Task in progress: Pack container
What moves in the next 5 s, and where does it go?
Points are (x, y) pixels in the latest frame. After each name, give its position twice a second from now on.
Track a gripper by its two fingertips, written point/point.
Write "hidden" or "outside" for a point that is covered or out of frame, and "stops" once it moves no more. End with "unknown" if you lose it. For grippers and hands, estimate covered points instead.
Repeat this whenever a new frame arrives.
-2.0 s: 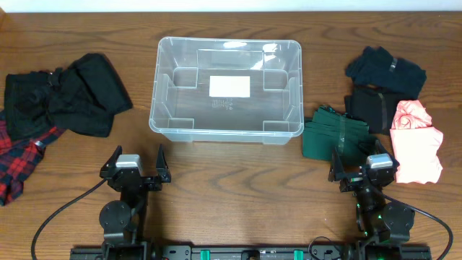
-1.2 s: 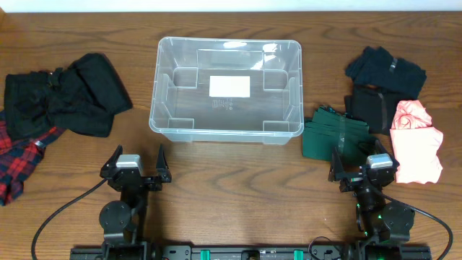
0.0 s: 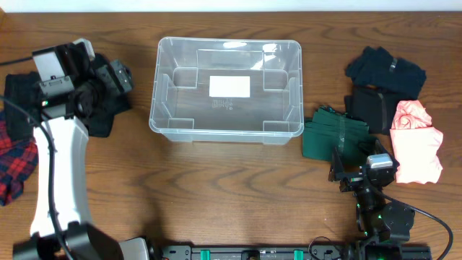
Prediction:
black folded garment: (66, 97) (66, 97) (66, 97) (66, 97) (65, 98) (64, 66) (88, 52) (92, 48) (175, 43) (178, 54) (181, 65)
robot's left gripper: (95, 80)/(128, 68) (88, 81)/(121, 71) (91, 88)/(122, 80) (98, 90)/(117, 87) (107, 86)/(107, 86) (63, 43)/(64, 43) (66, 21)/(67, 21) outside (152, 7)/(153, 7) (179, 33)/(180, 34) (184, 47)/(185, 47)

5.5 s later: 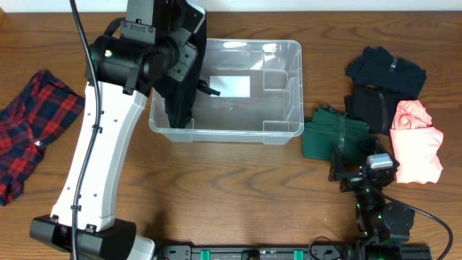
black folded garment: (184, 76) (240, 99) stops
red plaid garment: (30, 131) (30, 131) (30, 131) (30, 131) (30, 131) (30, 131) (30, 131) (30, 131) (35, 130) (77, 75) (98, 53)
robot's left gripper: (178, 44)/(183, 47) (198, 24)/(221, 41) (109, 26)/(139, 26) (68, 76)/(91, 66) (73, 102)/(94, 92) (63, 100)/(85, 88) (66, 104)/(87, 94) (73, 106)/(74, 106) (70, 88)/(70, 88) (37, 23)/(38, 23) outside

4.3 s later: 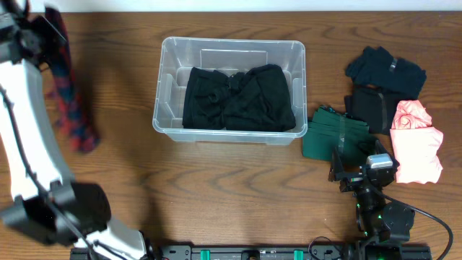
red plaid garment: (67, 88) (92, 56) (106, 49) (136, 57) (174, 48) (158, 52) (162, 51) (183, 49) (192, 50) (201, 50) (185, 55)
robot's left gripper: (44, 41)/(45, 40) (38, 1)/(38, 1) outside outside outside outside outside outside outside outside outside

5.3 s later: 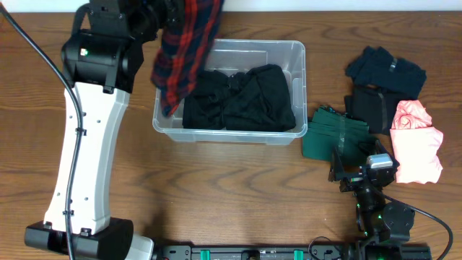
red plaid garment: (186, 49) (193, 57) (201, 65) (221, 75) (233, 89) (235, 95) (236, 97) stops
robot's left gripper: outside outside (192, 6)/(193, 6) (235, 32)/(236, 32) (268, 63)/(268, 63) (268, 63)/(285, 74) (263, 72)/(278, 81) (206, 43)/(240, 55) (50, 47)/(97, 37) (43, 63)/(84, 49) (45, 65)/(85, 51)

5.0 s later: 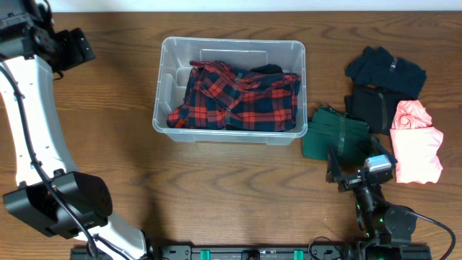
green folded garment: (338, 137) (338, 137) (338, 137) (338, 137) (338, 137) (337, 135) (339, 121) (293, 85) (247, 48) (208, 40) (191, 58)
robot's left gripper: (44, 65)/(84, 51) (34, 69)/(73, 53) stops
robot's right gripper: (331, 146)/(371, 138) (334, 137)/(374, 128) (334, 129)/(371, 127) (360, 131)/(390, 145) (354, 138)/(370, 147) (356, 144)/(356, 144) (369, 115)/(369, 115) (361, 60)/(361, 60) (279, 25)/(279, 25) (214, 43)/(214, 43) (206, 55)/(206, 55)

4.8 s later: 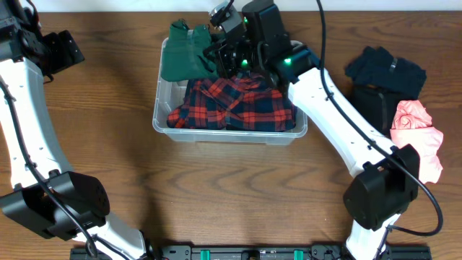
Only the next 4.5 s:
green folded garment: (191, 53) (192, 63) (193, 66) stops
robot's right gripper: (207, 51)/(207, 51) (206, 61)/(206, 61) (207, 65)/(208, 64) (212, 64)/(225, 58) (221, 61)/(242, 52) (213, 43)/(228, 34) (191, 58)/(207, 45) (192, 65)/(208, 55) (202, 73)/(218, 65) (207, 76)/(224, 68)

